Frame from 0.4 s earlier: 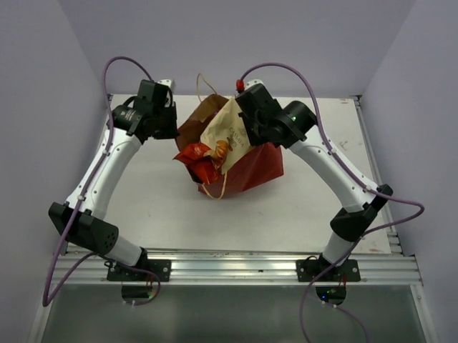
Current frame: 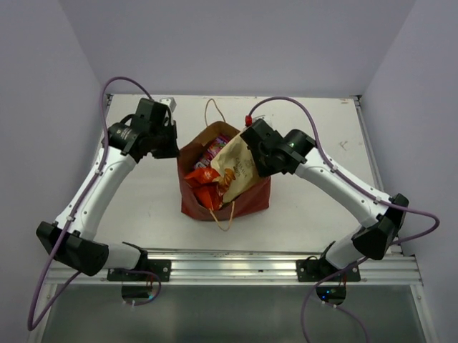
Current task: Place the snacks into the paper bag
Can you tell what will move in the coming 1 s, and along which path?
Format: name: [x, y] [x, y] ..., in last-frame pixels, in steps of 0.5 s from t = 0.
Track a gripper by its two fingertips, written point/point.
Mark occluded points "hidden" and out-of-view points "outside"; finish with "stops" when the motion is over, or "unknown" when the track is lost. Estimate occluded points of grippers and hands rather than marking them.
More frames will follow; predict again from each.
robot's left gripper: [180, 153]/[180, 153] [170, 154]/[185, 152] [147, 113]/[174, 108]
robot's right gripper: [266, 169]/[266, 169] [262, 171]/[270, 169] [267, 142]/[288, 138]

